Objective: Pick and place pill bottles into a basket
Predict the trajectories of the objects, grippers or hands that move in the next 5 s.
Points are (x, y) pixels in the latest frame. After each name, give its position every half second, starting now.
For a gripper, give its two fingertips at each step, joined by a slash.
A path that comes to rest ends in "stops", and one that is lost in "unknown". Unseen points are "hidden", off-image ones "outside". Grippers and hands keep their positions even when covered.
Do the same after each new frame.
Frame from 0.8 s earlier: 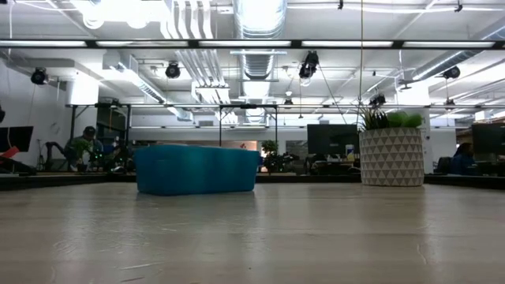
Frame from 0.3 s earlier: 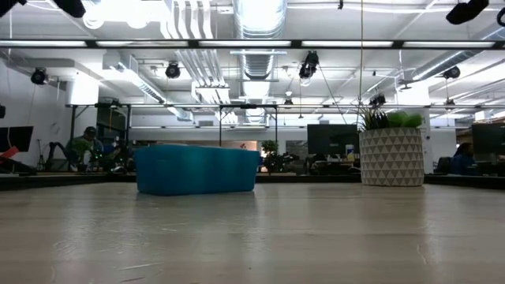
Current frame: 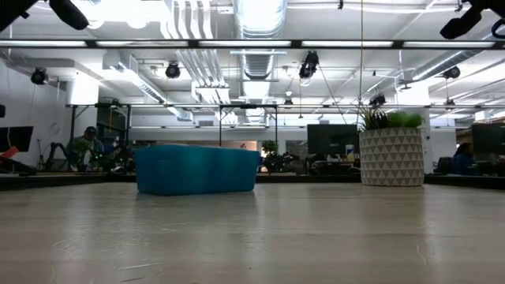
robot's left gripper: outside outside (119, 18)/(119, 18) (125, 45)/(125, 45) (126, 48)/(126, 48) (128, 53)/(128, 53) (129, 57)/(129, 57) stops
robot's right gripper: outside outside (405, 15)/(405, 15) (408, 52)/(408, 52) (415, 63)/(415, 63) stops

